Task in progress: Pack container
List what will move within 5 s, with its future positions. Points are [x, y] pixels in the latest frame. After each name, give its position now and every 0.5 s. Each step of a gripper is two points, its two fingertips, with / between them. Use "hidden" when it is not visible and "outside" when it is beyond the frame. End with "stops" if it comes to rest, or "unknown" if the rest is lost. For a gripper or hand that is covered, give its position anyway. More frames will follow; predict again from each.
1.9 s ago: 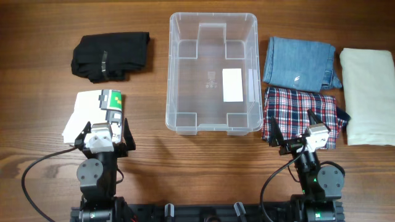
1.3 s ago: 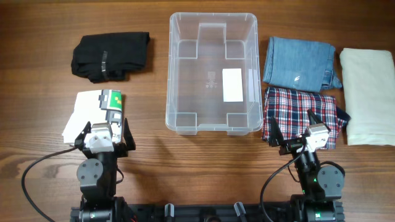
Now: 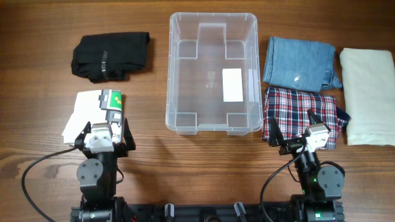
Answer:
folded black garment: [110, 56] [110, 56] [110, 56] [110, 56] [110, 56] [110, 56] [110, 56] [110, 56] [111, 58] [139, 52] [174, 44]
robot's left gripper: [91, 123]/[125, 120] [93, 122]/[126, 120] [117, 111]/[145, 117] [84, 75]/[119, 65] [84, 63]/[114, 43] [90, 67]/[105, 37] [101, 74]/[110, 47] [109, 83]/[113, 56] [112, 81]/[115, 63] [110, 73]/[110, 72] [98, 41]/[98, 40]

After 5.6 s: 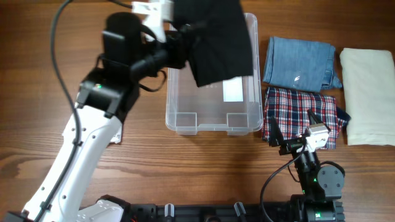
folded black garment: [214, 36] [215, 37] [214, 45] [214, 52] [216, 49] [214, 53] [211, 56] [211, 59] stops
robot's left gripper: [195, 34]/[196, 34] [199, 36]/[200, 36] [203, 49]/[205, 49] [204, 56]/[205, 56] [207, 52]/[208, 51] [208, 55]/[208, 54] [208, 62]/[208, 60] [204, 74]/[217, 49] [211, 51]/[211, 51] [202, 70]/[202, 70] [204, 68]/[204, 68]

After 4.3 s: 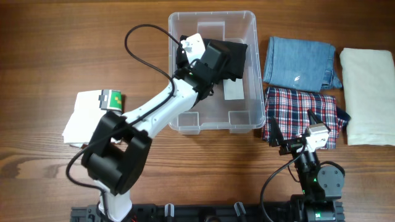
folded plaid shirt: [302, 117] [302, 117] [302, 117] [302, 117] [302, 117] [302, 117] [302, 117] [301, 116] [320, 107] [317, 86] [235, 65]
robot's left gripper: [204, 62]/[205, 62] [201, 74]/[201, 74] [181, 63]/[181, 63] [156, 90]/[156, 90] [84, 87]/[84, 87] [66, 88]/[69, 86] [78, 87]/[82, 84] [79, 84]/[83, 82] [82, 85]/[84, 84] [82, 87]/[85, 85] [83, 90]/[86, 88]
robot's right gripper: [273, 117]/[306, 110] [273, 117]/[306, 110] [273, 117]/[306, 110] [290, 119]/[320, 121] [296, 101]/[329, 113] [334, 103]/[358, 123] [324, 110]/[345, 130] [317, 115]/[336, 134] [326, 123]/[327, 125] [350, 70]/[352, 71] [254, 56]/[257, 57]

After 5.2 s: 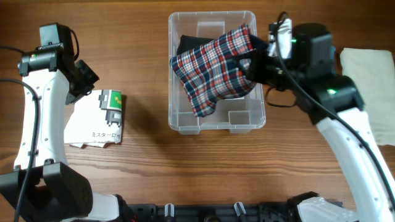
folded plaid shirt: [217, 70] [210, 86] [210, 90] [211, 94] [212, 98] [214, 99] stops
robot's right gripper: [234, 60]/[237, 61] [226, 74]/[229, 75] [224, 81]/[227, 82] [225, 85]/[228, 86] [220, 90]/[241, 90] [233, 79]/[256, 75] [239, 81]/[240, 81] [237, 100]/[237, 100] [222, 69]/[222, 69] [192, 98]/[192, 98] [224, 68]/[231, 67]

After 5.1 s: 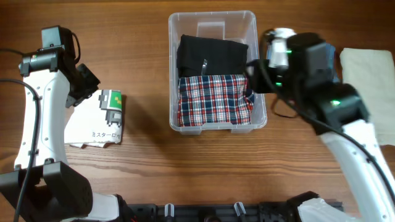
white printed T-shirt: [95, 119] [95, 119] [95, 119] [95, 120] [97, 121] [99, 121] [99, 120] [99, 120] [100, 110] [141, 66] [208, 27]
robot's left gripper: [82, 98]/[90, 92] [80, 109]/[105, 93] [93, 119]/[115, 106] [94, 119]/[115, 107] [97, 106]/[124, 97] [106, 114]/[134, 109] [109, 120]/[131, 116] [112, 120]/[123, 118] [116, 117]/[117, 116] [121, 64]/[122, 64] [210, 20]/[211, 21]
robot's right gripper: [245, 68]/[260, 68] [271, 81]/[303, 88] [269, 82]/[301, 89] [269, 81]/[300, 89] [267, 81]/[299, 88] [267, 83]/[299, 89] [267, 83]/[299, 89] [267, 84]/[299, 89] [267, 84]/[299, 89] [269, 81]/[300, 88] [283, 78]/[314, 89]

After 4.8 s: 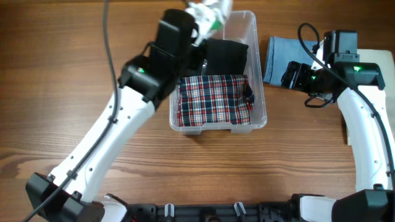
white printed T-shirt: [201, 22] [220, 34] [208, 27] [208, 38] [217, 56] [219, 60] stops
folded blue jeans: [301, 64] [301, 64] [301, 64] [301, 64] [301, 64] [301, 64] [301, 64] [301, 64] [301, 64] [300, 64] [306, 58]
robot's left gripper: [195, 30]/[196, 30] [215, 32]/[215, 33] [203, 22]/[204, 23] [206, 47]/[207, 48] [226, 65]/[233, 76] [224, 56]/[226, 57] [221, 66]/[225, 68] [146, 10]/[183, 7] [64, 53]/[94, 35] [65, 64]/[93, 45] [72, 76]/[99, 59]
robot's right gripper: [283, 78]/[314, 89] [283, 78]/[314, 89] [284, 77]/[314, 87] [284, 77]/[314, 87] [283, 77]/[314, 88] [283, 78]/[314, 88] [284, 76]/[314, 86] [318, 65]/[344, 82] [314, 71]/[336, 85] [319, 76]/[323, 79] [324, 70]/[326, 71]

